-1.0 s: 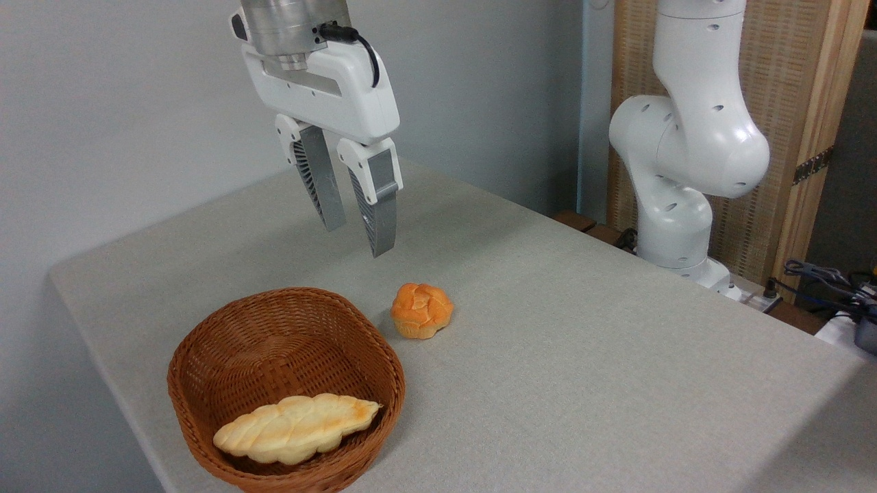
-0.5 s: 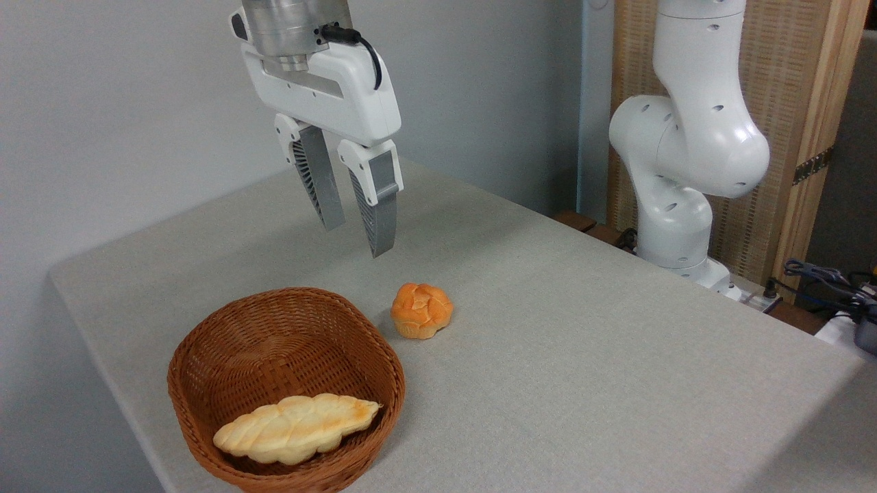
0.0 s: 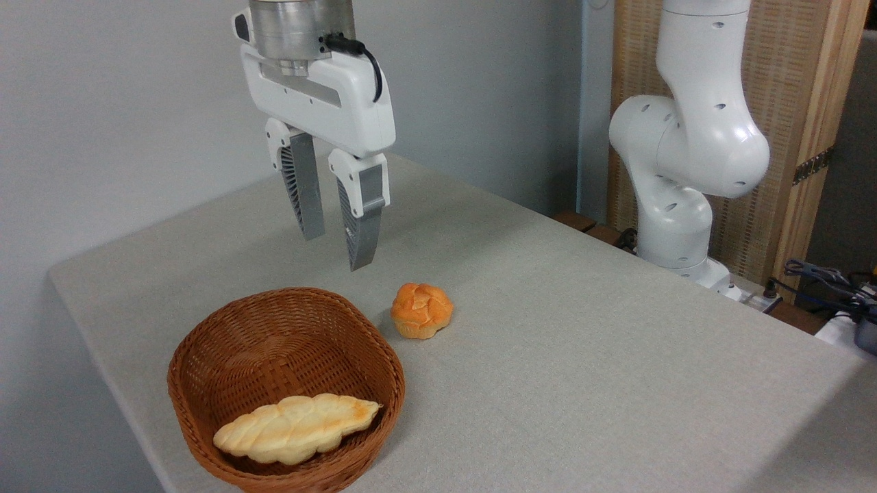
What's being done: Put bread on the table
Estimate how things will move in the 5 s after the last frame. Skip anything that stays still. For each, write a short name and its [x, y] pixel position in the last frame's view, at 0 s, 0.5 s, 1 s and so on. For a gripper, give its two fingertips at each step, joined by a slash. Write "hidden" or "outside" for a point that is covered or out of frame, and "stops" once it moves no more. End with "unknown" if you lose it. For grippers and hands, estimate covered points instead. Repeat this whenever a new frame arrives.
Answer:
long pale braided bread: [296, 429] [296, 429] [296, 429] [296, 429] [296, 429] [296, 430] [297, 427] [298, 423] [304, 396] [350, 306] [472, 275]
robot gripper: [314, 237]/[360, 267] [293, 271]/[334, 308] [275, 300]/[313, 337] [276, 345]/[305, 385] [300, 396]/[311, 438] [311, 415]/[314, 459] [312, 413]/[316, 451] [313, 409]/[319, 438] [319, 381]/[326, 407] [362, 291]/[373, 315] [472, 260]/[499, 288]

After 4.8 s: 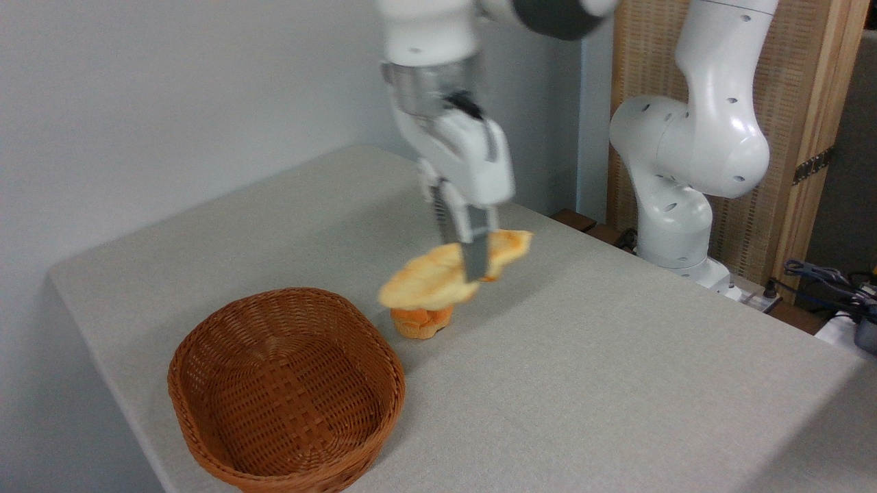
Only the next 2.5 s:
long pale braided bread: [454, 270] [500, 282] [545, 337] [547, 341] stops
robot gripper: [456, 256]/[476, 281] [496, 267]/[533, 299] [463, 242]/[508, 285] [385, 213]/[425, 251] [321, 194]/[358, 227] [317, 211]/[356, 242]

